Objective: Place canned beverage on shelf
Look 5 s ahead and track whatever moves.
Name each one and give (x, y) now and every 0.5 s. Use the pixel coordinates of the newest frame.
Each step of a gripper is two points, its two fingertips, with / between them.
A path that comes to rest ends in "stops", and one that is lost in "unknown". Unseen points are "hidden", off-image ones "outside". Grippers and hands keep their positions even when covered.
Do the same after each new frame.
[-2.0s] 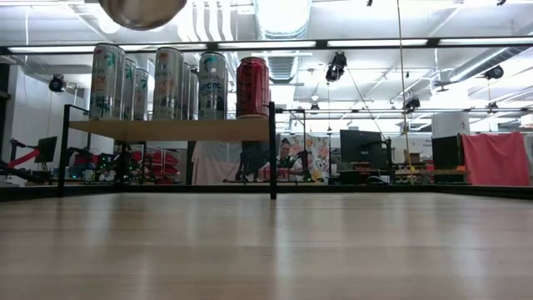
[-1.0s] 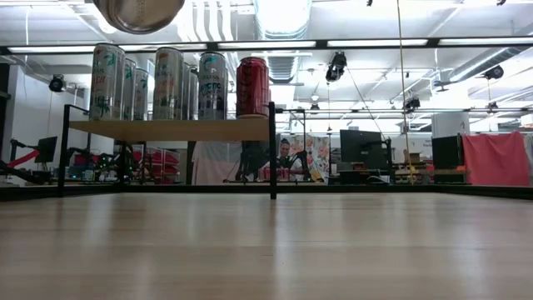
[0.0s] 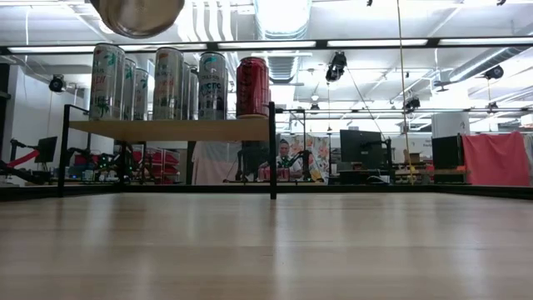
silver and blue Celsius Arctic Vibe can: (135, 4) (153, 5) (172, 5) (198, 4) (230, 2) (254, 0) (246, 1) (237, 2) (220, 3) (156, 5) (140, 16)
robot's right gripper: outside outside outside outside/(148, 2) outside/(241, 5) outside outside outside/(222, 0) outside/(222, 0) outside/(232, 0) outside

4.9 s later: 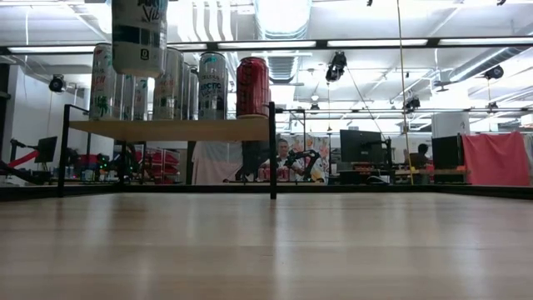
silver and blue Celsius Arctic Vibe can: (140, 17) (141, 15) (145, 8) (177, 3) (191, 28) (199, 57) (208, 70) (208, 73) (208, 77) stops
robot's left gripper: outside outside outside outside outside outside outside outside (130, 16)/(125, 3) (182, 86)/(184, 83) (198, 93)/(198, 93)
robot's right gripper: outside outside outside outside outside/(205, 12) (186, 30)/(207, 39) (194, 43)/(215, 50) (195, 48)/(215, 55) (196, 54)/(216, 60) stops

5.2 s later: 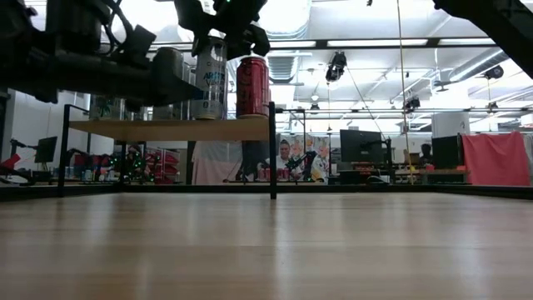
robot's left gripper: (202, 93)/(202, 93) (211, 99)/(212, 99) (209, 97)/(210, 97) (207, 98)/(207, 98) (207, 98)/(207, 98) (207, 96)/(207, 96) (206, 77)/(207, 77) (165, 18)/(166, 18) (142, 5)/(142, 5) (137, 5)/(138, 5) (137, 6)/(138, 6)
robot's right gripper: (197, 56)/(218, 62) (196, 56)/(218, 62) (195, 58)/(220, 64) (193, 56)/(219, 62) (193, 51)/(219, 58) (198, 36)/(224, 44) (212, 14)/(231, 23) (234, 39)/(235, 40) (233, 55)/(234, 55) (227, 49)/(227, 49) (223, 47)/(223, 47)

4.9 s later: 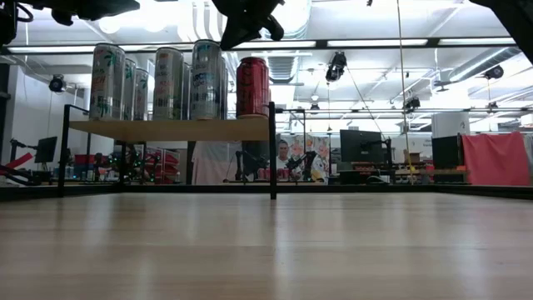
robot's left gripper: (137, 6)/(138, 6) (142, 12)/(143, 12) (143, 12)/(143, 12) (142, 12)/(143, 12) (142, 12)/(143, 12) (142, 11)/(143, 11) outside outside outside (172, 42)/(172, 42) (173, 47)/(173, 47)
robot's right gripper: (223, 47)/(223, 47) (225, 34)/(225, 34) (219, 49)/(219, 49) (213, 52)/(213, 52) (210, 52)/(210, 52) (211, 36)/(212, 36) outside outside outside stops

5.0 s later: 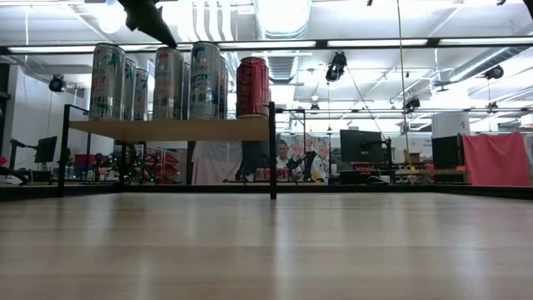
robot's left gripper: (173, 47)/(173, 47) (175, 37)/(175, 37) (170, 29)/(170, 29) (165, 31)/(165, 31) (158, 32)/(158, 32) (176, 34)/(176, 34) (176, 41)/(176, 41) (169, 24)/(169, 24) (174, 50)/(174, 50) (178, 61)/(178, 61) (175, 61)/(175, 61)
robot's right gripper: outside outside outside (255, 9)/(255, 9) (256, 15)/(256, 15) (253, 12)/(253, 12) (254, 14)/(254, 14) (247, 6)/(247, 6) (250, 10)/(250, 10) (252, 13)/(252, 13) (253, 16)/(253, 16)

